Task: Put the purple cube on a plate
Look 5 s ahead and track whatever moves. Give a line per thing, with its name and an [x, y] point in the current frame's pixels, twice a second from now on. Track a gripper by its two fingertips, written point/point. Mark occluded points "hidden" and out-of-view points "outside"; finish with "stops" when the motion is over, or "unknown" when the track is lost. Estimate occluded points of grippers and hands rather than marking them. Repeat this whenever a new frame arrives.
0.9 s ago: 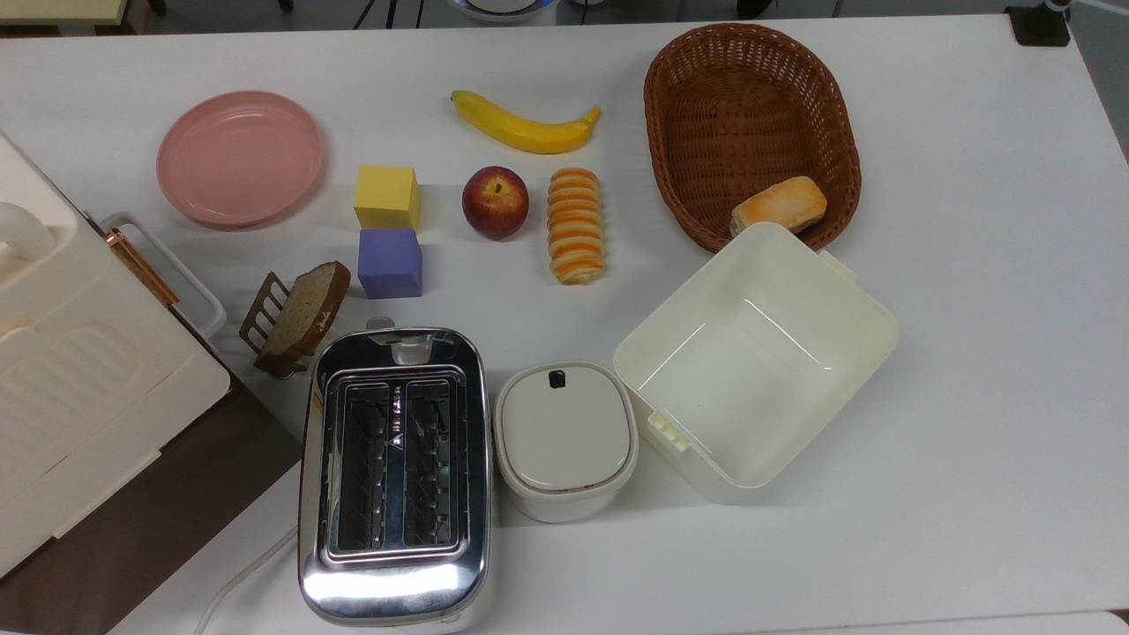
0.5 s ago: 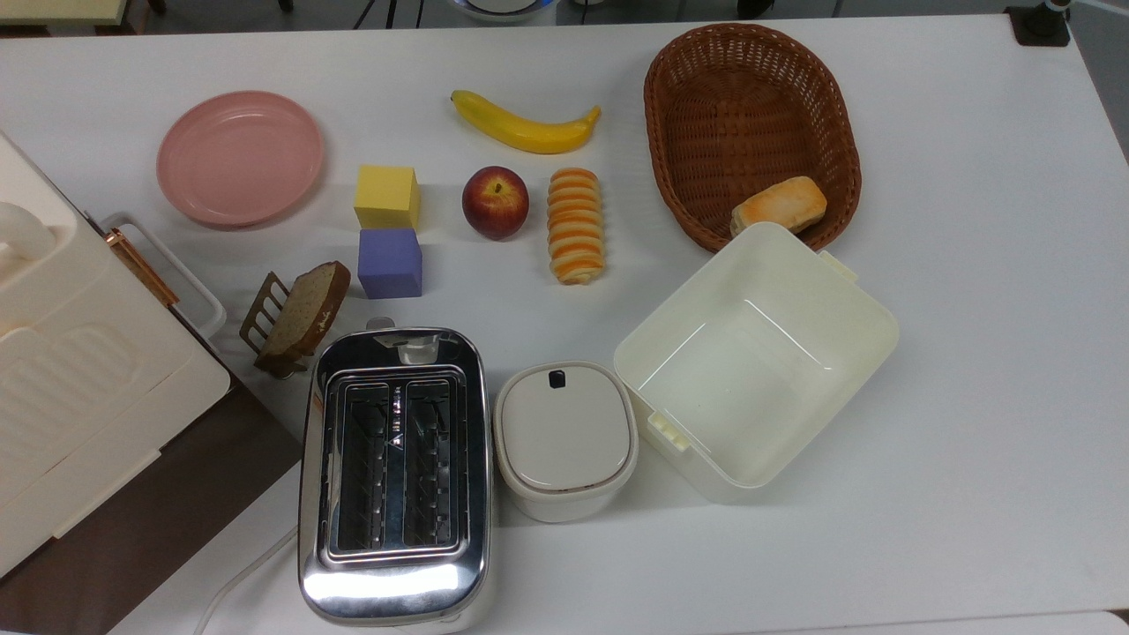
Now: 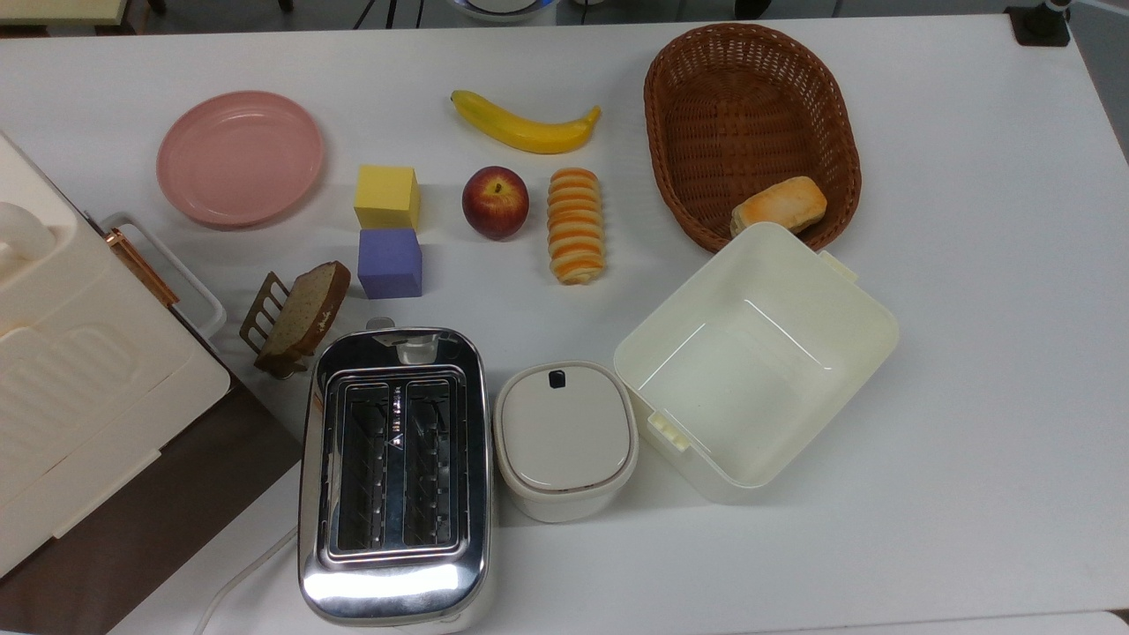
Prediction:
purple cube: [390, 263] [390, 263] [390, 263] [390, 263] [390, 263] [390, 263] [393, 265] [393, 266] [395, 267] [384, 260] [343, 201]
gripper: outside [327, 65]/[421, 67] [316, 133]/[402, 129] [307, 193]/[390, 189] [315, 220]/[395, 225] [348, 233]/[426, 234] [362, 255]/[439, 255] [362, 255]/[438, 255] [366, 261]/[428, 261] [370, 263]/[419, 263] [333, 201]/[387, 206]

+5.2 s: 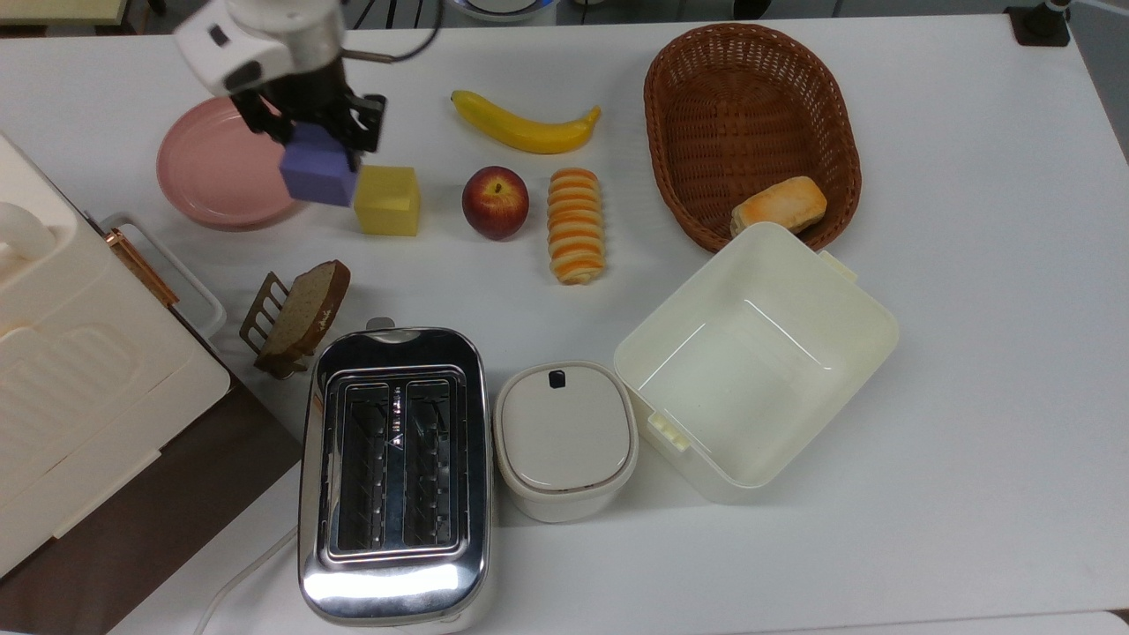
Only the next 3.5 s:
purple cube: [319, 164] [252, 120] [233, 144] [228, 152] [219, 152] stops
gripper: [298, 156]/[351, 165] [232, 107]/[281, 123] [218, 132]/[263, 149] [213, 136]/[256, 152] [198, 127]/[266, 152] [198, 122]/[271, 146] [258, 53]/[349, 70] [362, 42]/[457, 52]

